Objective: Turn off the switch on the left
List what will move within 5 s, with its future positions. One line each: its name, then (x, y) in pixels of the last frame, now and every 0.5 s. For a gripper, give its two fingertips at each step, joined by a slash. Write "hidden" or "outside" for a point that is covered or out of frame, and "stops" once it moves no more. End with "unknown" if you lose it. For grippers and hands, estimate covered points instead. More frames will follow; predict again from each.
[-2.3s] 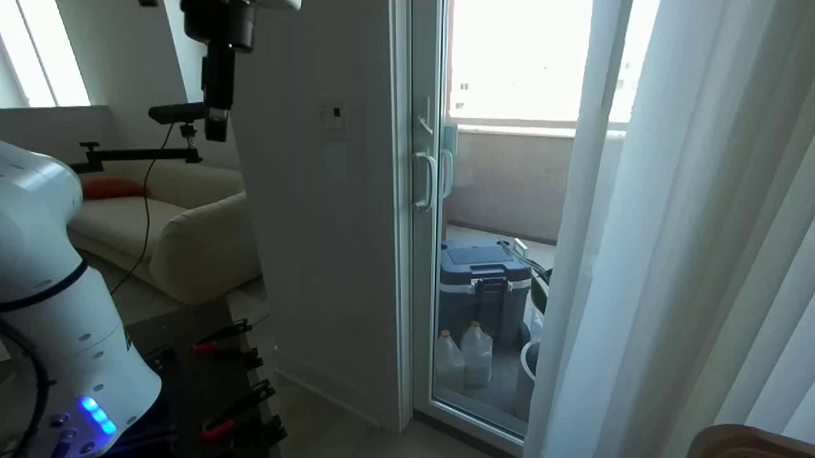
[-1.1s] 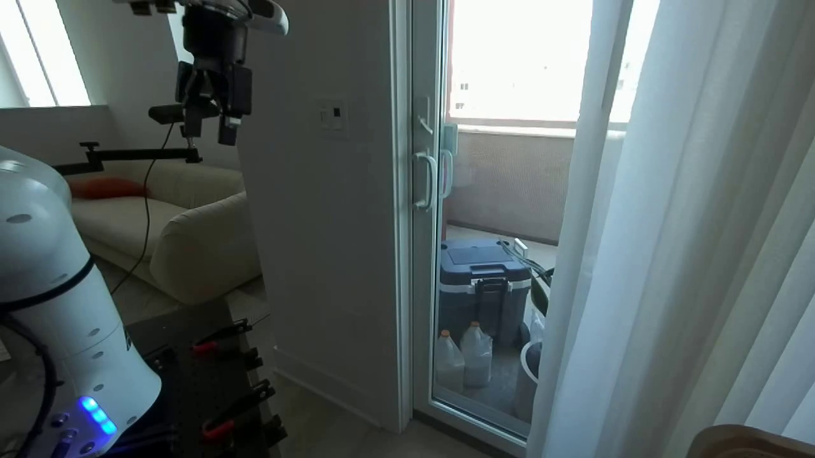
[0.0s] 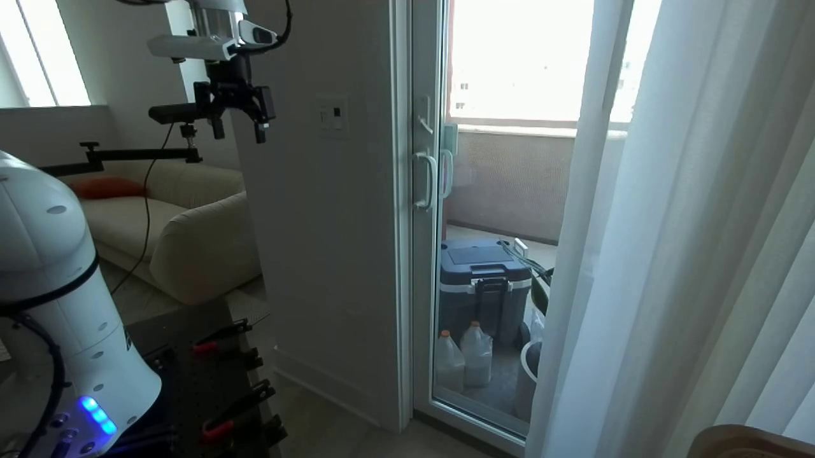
gripper: (261, 142)/(223, 139) (276, 143)/(241, 141) (282, 131)/(249, 130) (273, 124)/(259, 123) (292, 123)/(292, 123) (306, 117)/(306, 117) (321, 116)/(321, 116) (326, 122)/(326, 123) stops

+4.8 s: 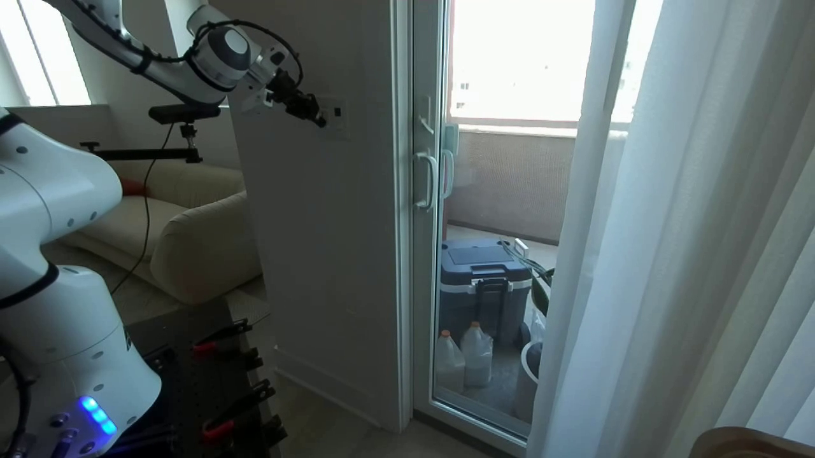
gripper: (323, 124)/(323, 125) (324, 124)/(324, 124) (324, 124)/(324, 124) (325, 124)/(325, 124) (328, 124)/(328, 124) (328, 124)/(328, 125) (328, 125)/(328, 125) (328, 125)/(328, 125) (328, 131)/(328, 131) (317, 148)/(317, 148) (303, 146)/(302, 146)

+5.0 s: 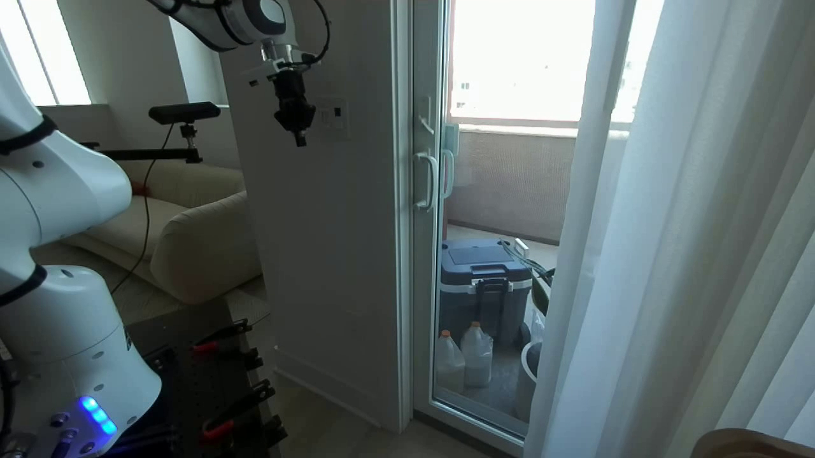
gripper: (303, 146)/(302, 146) (300, 135)/(300, 135) (302, 129)/(302, 129) (319, 127)/(319, 127) (332, 130)/(332, 130) (335, 133)/(334, 133) (333, 131)/(333, 131) (325, 131)/(325, 131) (319, 131)/(319, 131) stops

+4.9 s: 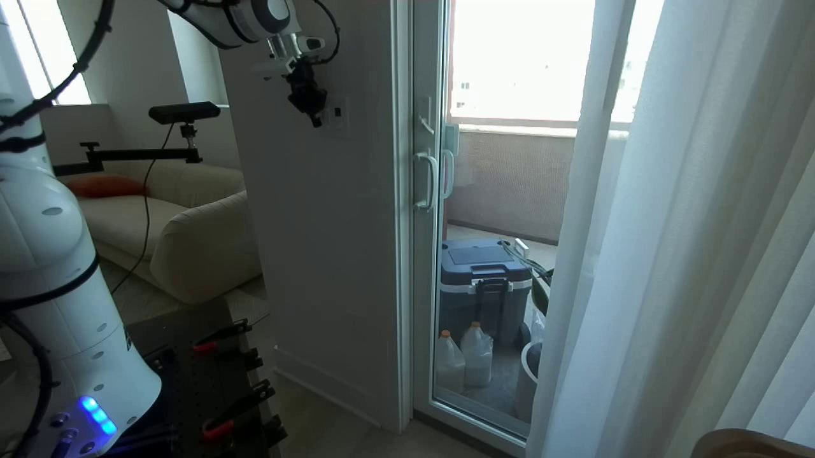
gripper: (319, 126)/(319, 126) (322, 126)/(322, 126) (324, 126)/(324, 126) (324, 127)/(324, 127) (330, 132)/(330, 132) (329, 136)/(329, 136) (315, 141)/(314, 141) (300, 133)/(300, 133) (293, 110)/(293, 110) (284, 95)/(265, 94) (260, 95)/(216, 91)

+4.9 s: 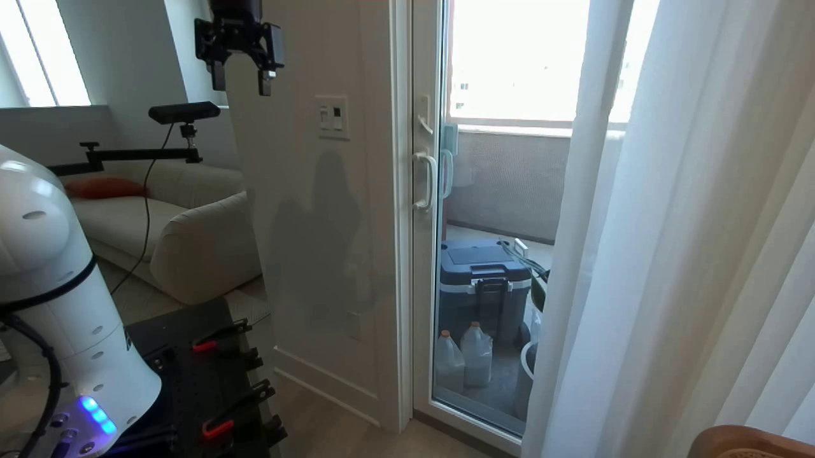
gripper: (264, 95)/(222, 91) (257, 91)/(209, 89) (274, 91)/(230, 90) (289, 99)/(253, 101) (288, 102)/(267, 104) (289, 101)/(285, 101) (291, 99)/(291, 99) (292, 99)/(291, 99) (293, 99)/(292, 100) stops

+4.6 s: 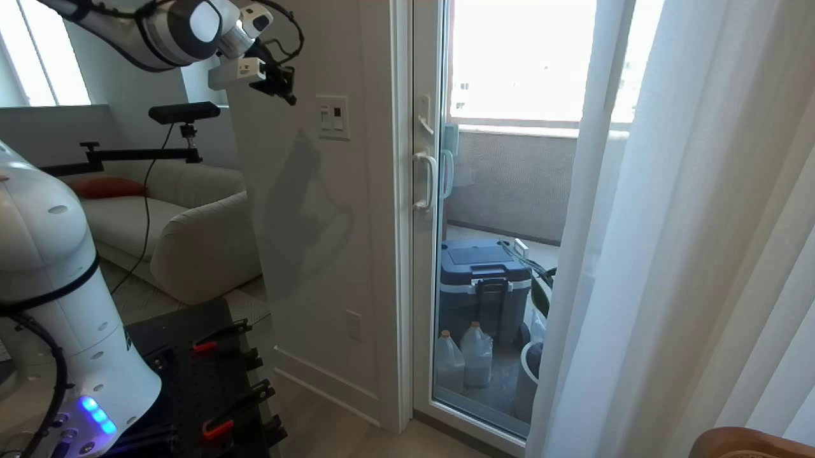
gripper: (294, 102)/(294, 102) (298, 102)/(289, 105) (302, 100)/(284, 105) (302, 100)/(284, 105) (313, 94)/(286, 101) (308, 97)/(292, 101) (309, 91)/(309, 91) (310, 99)/(310, 99) (314, 103)/(314, 103) (318, 103)/(318, 103) (321, 105)/(321, 105)

